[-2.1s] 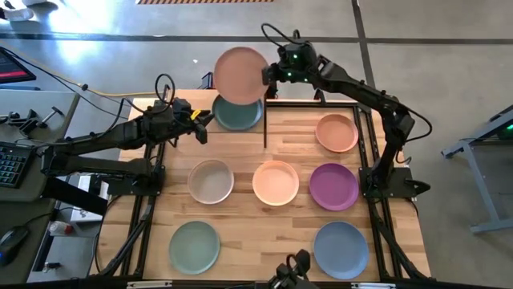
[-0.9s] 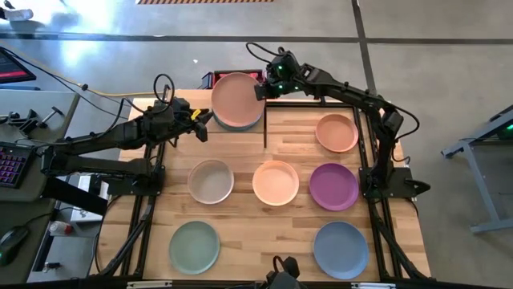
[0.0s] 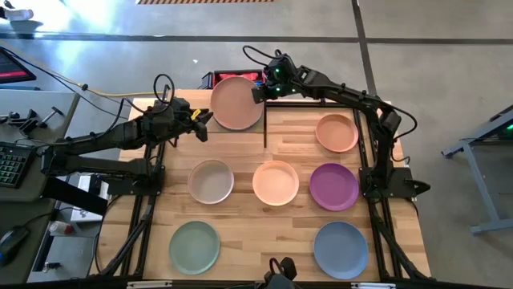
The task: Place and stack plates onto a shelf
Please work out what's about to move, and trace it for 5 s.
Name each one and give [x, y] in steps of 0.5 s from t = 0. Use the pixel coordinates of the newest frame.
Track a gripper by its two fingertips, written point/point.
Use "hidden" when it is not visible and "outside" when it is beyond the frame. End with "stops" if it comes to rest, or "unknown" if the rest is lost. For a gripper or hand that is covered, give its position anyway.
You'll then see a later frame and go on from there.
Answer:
purple plate: [333, 186] [333, 186] [333, 186] [333, 186] [333, 186] [333, 186] [333, 186] [333, 186] [337, 186] [337, 185] [321, 173]
robot's left gripper: [209, 109]/[212, 112] [209, 109]/[212, 112] [209, 109]/[212, 112] [209, 117]/[212, 120] [209, 121]/[212, 124] [210, 123]/[213, 126] stops
robot's right gripper: [255, 94]/[255, 94] [254, 94]/[257, 93] [257, 96]/[260, 95] [270, 111]/[272, 109] [289, 158]/[291, 154] [303, 191]/[306, 187] [310, 194]/[314, 191] [311, 196]/[314, 193] [315, 197]/[318, 195] [318, 199]/[318, 199] [309, 187]/[309, 187]

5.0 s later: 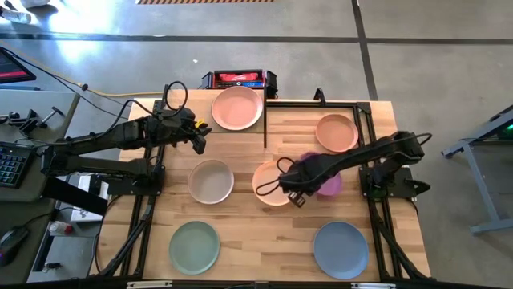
purple plate: [321, 173] [303, 142] [275, 117] [248, 92] [236, 88] [235, 97] [236, 101] [238, 96] [238, 98] stops
robot's right gripper: [309, 187]/[309, 187] [293, 158]/[293, 158] [273, 117]/[273, 117] [251, 102]/[251, 102] [249, 111]/[249, 111] [253, 118]/[253, 118] [256, 117]/[256, 117] [257, 114]/[257, 114] [256, 115]/[256, 115] stops

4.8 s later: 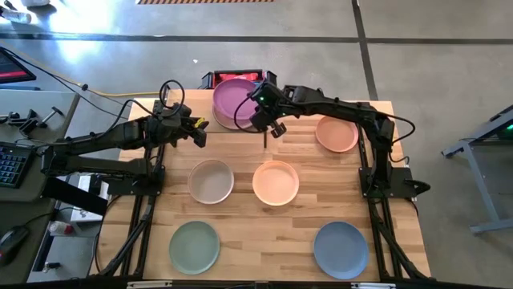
robot's left gripper: [205, 119]/[208, 121] [205, 119]/[208, 121] [205, 119]/[208, 121] [204, 119]/[208, 121] [209, 125]/[212, 129] [213, 133]/[215, 136] [215, 140]/[216, 144] [219, 158]/[220, 163] [226, 172]/[227, 177] stops
robot's right gripper: [255, 117]/[255, 117] [255, 116]/[255, 116] [256, 119]/[254, 116] [264, 121]/[263, 118] [282, 144]/[282, 141] [286, 180]/[288, 177] [296, 213]/[299, 211] [304, 230]/[308, 228] [316, 248]/[320, 247] [313, 252]/[317, 252] [312, 251]/[316, 250]

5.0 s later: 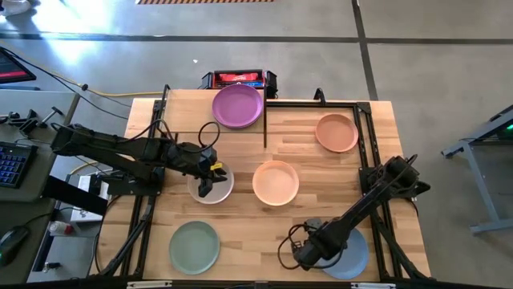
blue plate: [341, 250] [342, 249] [342, 248] [333, 240] [320, 224] [303, 205] [277, 185] [267, 185] [258, 185] stops
robot's left gripper: [226, 174]/[227, 179] [227, 173]/[227, 178] [227, 173]/[227, 177] [227, 172]/[227, 177] [227, 171]/[227, 176] [226, 168]/[227, 173] [221, 172]/[225, 174] [223, 180]/[227, 181] [231, 183]/[235, 184] [234, 184]/[238, 184] [236, 182]/[236, 182]
robot's right gripper: [312, 251]/[316, 250] [314, 248]/[317, 247] [316, 250]/[316, 250] [311, 250]/[311, 250] [305, 238]/[305, 238] [294, 224]/[294, 224] [285, 205]/[285, 205] [276, 203]/[276, 203] stops

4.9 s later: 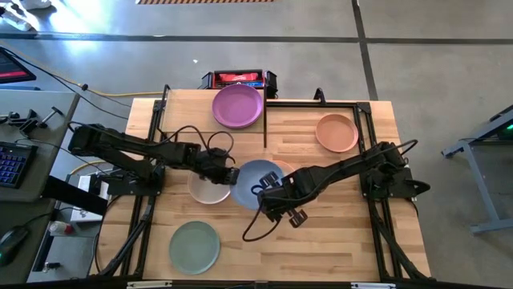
blue plate: [257, 185] [258, 184] [256, 185] [252, 165] [239, 127] [238, 110] [236, 94] [236, 97] [236, 100] stops
robot's left gripper: [235, 183]/[236, 183] [236, 181]/[236, 181] [235, 180]/[236, 180] [231, 159]/[231, 159] [217, 123]/[217, 123] [208, 88]/[208, 88] [213, 90]/[213, 90] [214, 94]/[215, 94] [213, 98]/[214, 98] stops
robot's right gripper: [274, 202]/[274, 202] [273, 202]/[273, 201] [279, 202]/[276, 196] [284, 193]/[283, 186] [283, 191]/[282, 184] stops

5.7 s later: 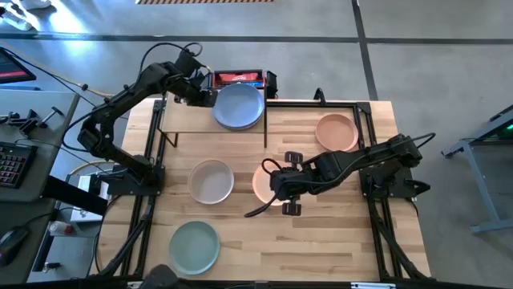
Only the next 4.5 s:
robot's left gripper: [207, 105]/[212, 106] [202, 117]/[206, 118] [188, 145]/[193, 147] [179, 166]/[183, 168] [185, 174]/[190, 175] [188, 177]/[192, 178] [191, 177]/[195, 178] [195, 178]/[200, 178] stops

